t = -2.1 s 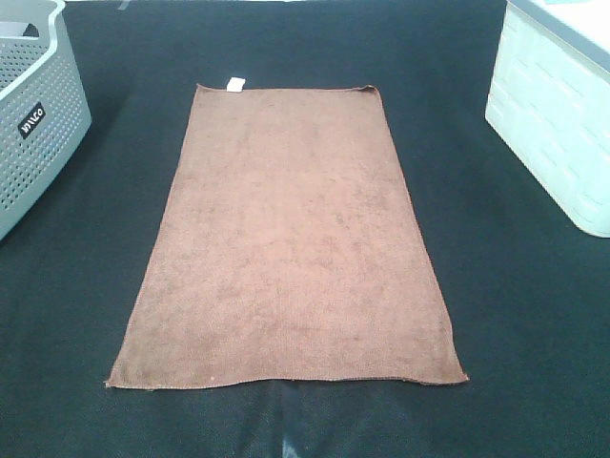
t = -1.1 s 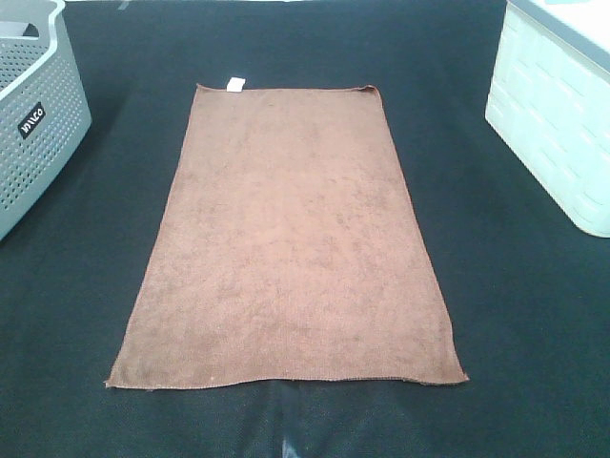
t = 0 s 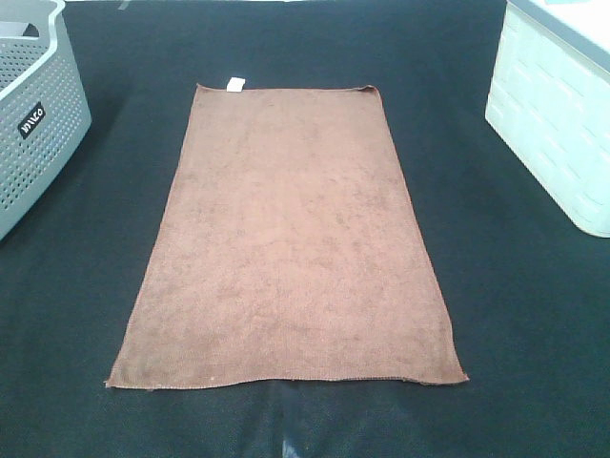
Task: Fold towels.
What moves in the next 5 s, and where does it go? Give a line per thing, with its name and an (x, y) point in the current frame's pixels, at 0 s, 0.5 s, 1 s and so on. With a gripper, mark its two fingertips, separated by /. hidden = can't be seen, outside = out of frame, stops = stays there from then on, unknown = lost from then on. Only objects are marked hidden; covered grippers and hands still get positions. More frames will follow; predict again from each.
left gripper: outside outside outside outside outside outside (98, 307)/(30, 349) (131, 319)/(74, 354) (161, 320)/(108, 354) (166, 325)/(133, 349) (154, 340)/(151, 348)
right gripper: outside outside outside outside outside outside (503, 304)/(577, 325) (453, 315)/(515, 339) (417, 329)/(470, 349) (410, 334)/(442, 348) (422, 333)/(428, 342)

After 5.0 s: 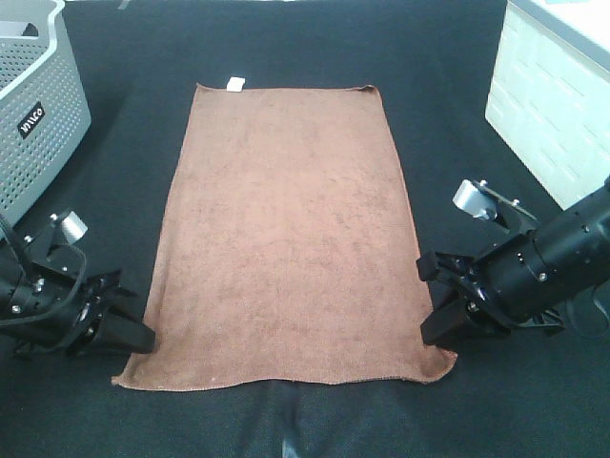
brown towel: (287, 247) (282, 263) (279, 300) (280, 291) (278, 234) (277, 204) (278, 187) (280, 171) (280, 171) (280, 177) (280, 177)
left gripper: (154, 340)/(151, 348) (123, 366)/(118, 377) (93, 410)/(88, 423) (99, 385)/(94, 399) (131, 259)/(126, 267) (157, 162)/(153, 168) (175, 126)/(170, 133) (192, 94)/(187, 101) (195, 102)/(186, 110) (219, 108)/(174, 123) (215, 129)/(168, 145)
right gripper: (422, 333)/(428, 342) (438, 342)/(445, 353) (463, 404)/(470, 418) (461, 384)/(467, 399) (422, 240)/(428, 249) (391, 149)/(397, 155) (383, 129)/(388, 135) (376, 111)/(380, 116) (375, 111)/(385, 117) (359, 123)/(405, 132) (364, 130)/(412, 143)

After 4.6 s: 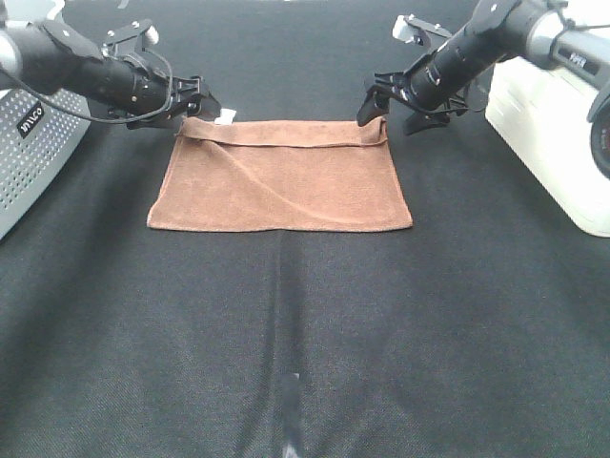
brown towel: (280, 177) (280, 177) (280, 177) (280, 177) (280, 177) (280, 177) (281, 178) (273, 195) (268, 216) (266, 186) (267, 178)
left gripper: (220, 111)/(171, 126) (214, 133)/(168, 149) (190, 157)/(138, 178) (165, 182)/(106, 208) (179, 190)/(126, 212) (195, 198)/(150, 214) (174, 217)/(169, 220) (146, 230)/(140, 234) (126, 247)/(121, 252) (138, 172)/(132, 176) (152, 157)/(147, 161)
right gripper: (359, 124)/(406, 133) (366, 131)/(414, 146) (379, 154)/(431, 169) (394, 179)/(449, 192) (387, 192)/(433, 204) (378, 204)/(414, 215) (389, 213)/(394, 216) (400, 225)/(405, 228) (406, 250)/(412, 254) (391, 182)/(397, 185) (382, 169)/(387, 171)

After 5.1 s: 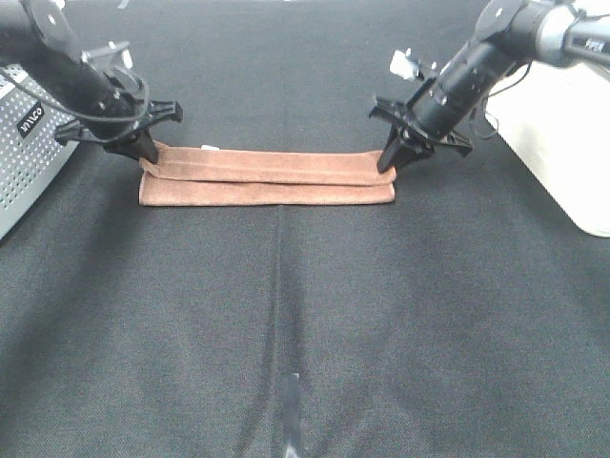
brown towel: (267, 177) (267, 179) (267, 179) (268, 179) (260, 179) (250, 169) (264, 166) (288, 170) (291, 171) stops
left gripper: (156, 157)/(152, 161) (171, 153)/(135, 166) (184, 164)/(137, 179) (182, 172)/(160, 179) (165, 166)/(156, 171) (187, 122)/(177, 126) (259, 112)/(242, 119) (330, 114)/(299, 128) (282, 75)/(243, 95) (210, 53)/(173, 75) (204, 57)/(164, 76)
right gripper: (379, 169)/(385, 171) (367, 169)/(406, 182) (371, 168)/(413, 181) (373, 167)/(416, 180) (373, 167)/(416, 179) (373, 167)/(416, 180) (373, 169)/(416, 182) (371, 163)/(415, 179) (339, 124)/(380, 148) (302, 88)/(338, 119) (326, 100)/(363, 125)

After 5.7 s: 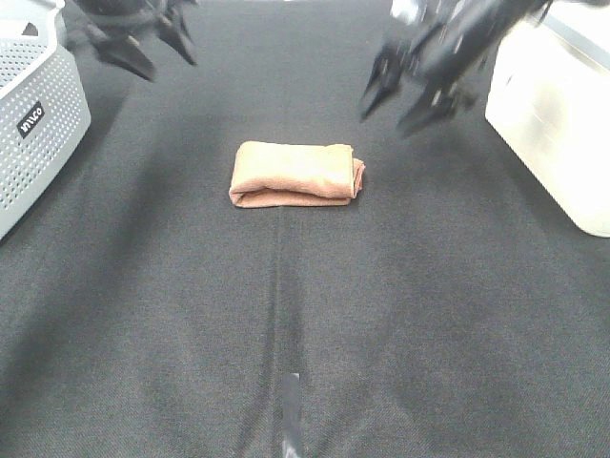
right gripper: (362, 117)/(400, 133) (404, 60)/(457, 68) (467, 41)/(529, 36) (547, 101)/(604, 76) outside outside outside outside outside outside outside

